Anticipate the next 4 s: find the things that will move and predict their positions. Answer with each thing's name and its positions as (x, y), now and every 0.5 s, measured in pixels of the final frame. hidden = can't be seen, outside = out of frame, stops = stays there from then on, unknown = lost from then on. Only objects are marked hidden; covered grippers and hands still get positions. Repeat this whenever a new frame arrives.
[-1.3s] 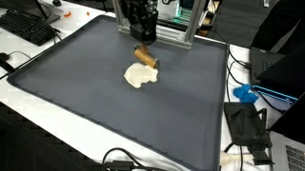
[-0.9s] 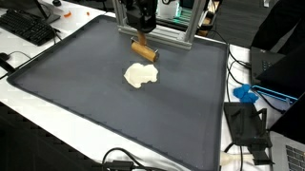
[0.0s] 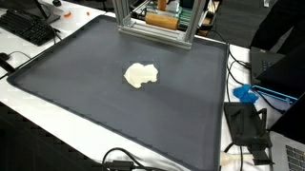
wooden dough roller: (162, 18) (173, 10) (177, 10) stops

